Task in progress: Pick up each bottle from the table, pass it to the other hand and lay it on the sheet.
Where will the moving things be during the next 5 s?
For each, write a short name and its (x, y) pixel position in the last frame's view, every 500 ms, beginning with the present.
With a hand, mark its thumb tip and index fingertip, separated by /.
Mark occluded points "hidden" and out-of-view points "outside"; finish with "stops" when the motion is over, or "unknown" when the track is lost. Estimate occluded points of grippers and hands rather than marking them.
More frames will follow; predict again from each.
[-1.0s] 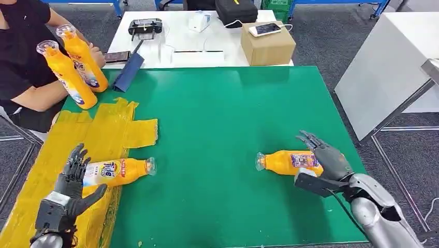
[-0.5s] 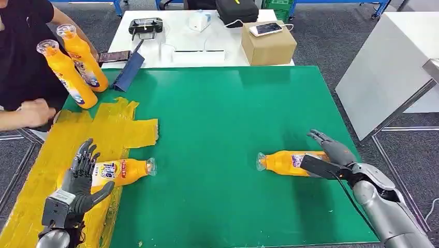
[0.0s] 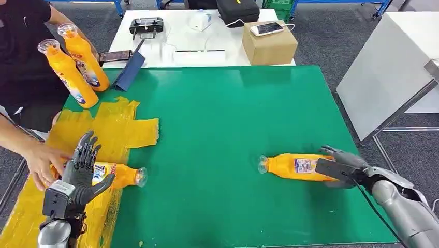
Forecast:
orange detergent bottle: (302, 167) (318, 175) (271, 166) (232, 150) (189, 145) (162, 157) (161, 166) (159, 172) (157, 173) (148, 174) (128, 173)
orange detergent bottle: (98, 175) (3, 151) (43, 92) (60, 68) (60, 68) (60, 68) (59, 71) stops
left robot hand: (113, 175)/(100, 145) (118, 166)/(107, 138) (115, 172)/(108, 144) (102, 170)/(102, 150) (110, 171)/(116, 153) (136, 185)/(142, 156) (164, 195)/(158, 164) (179, 201)/(167, 166) (177, 202)/(169, 162) (168, 197)/(161, 157) (150, 181)/(139, 151)
right robot hand: (325, 184)/(320, 149) (342, 195)/(336, 166) (292, 189)/(291, 158) (245, 180)/(251, 147) (201, 182)/(212, 146) (176, 195)/(186, 158) (169, 207)/(180, 169) (164, 214)/(176, 176) (162, 215)/(175, 177) (159, 217)/(170, 177) (155, 223)/(158, 175)
human hand on the left: (71, 157)/(64, 174) (10, 142)/(15, 161) (47, 99)/(53, 110) (66, 73)/(74, 77) (80, 66)/(90, 69) (98, 69)/(108, 75) (99, 72)/(108, 78) (99, 74)/(108, 80) outside outside outside
human hand on the right: (93, 56)/(99, 62) (92, 56)/(99, 61) (89, 56)/(95, 61) (89, 56)/(95, 61) (96, 60)/(105, 65) (91, 58)/(97, 65) (90, 58)/(96, 65) (91, 59)/(97, 65) (93, 58)/(100, 65) (95, 58)/(104, 62) (97, 58)/(110, 56)

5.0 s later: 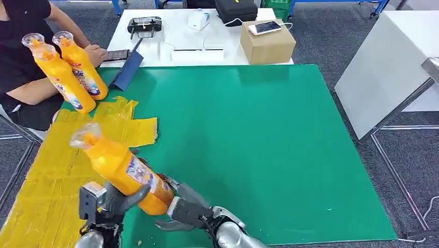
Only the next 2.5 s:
orange detergent bottle: (128, 173) (98, 163) (68, 153) (103, 177) (118, 183) (119, 176)
left robot hand: (150, 181)/(139, 151) (120, 174)/(94, 148) (91, 166)/(50, 145) (114, 191)/(102, 160) (121, 187)/(115, 159) (116, 163)/(101, 147)
right robot hand: (155, 223)/(158, 175) (175, 215)/(167, 174) (195, 206)/(176, 173) (206, 204)/(185, 170) (208, 213)/(189, 171) (205, 230)/(189, 175)
human hand on the right: (97, 58)/(110, 56) (99, 60)/(112, 56) (100, 62)/(115, 56) (98, 60)/(111, 57) (95, 59)/(105, 60) (90, 60)/(97, 64)

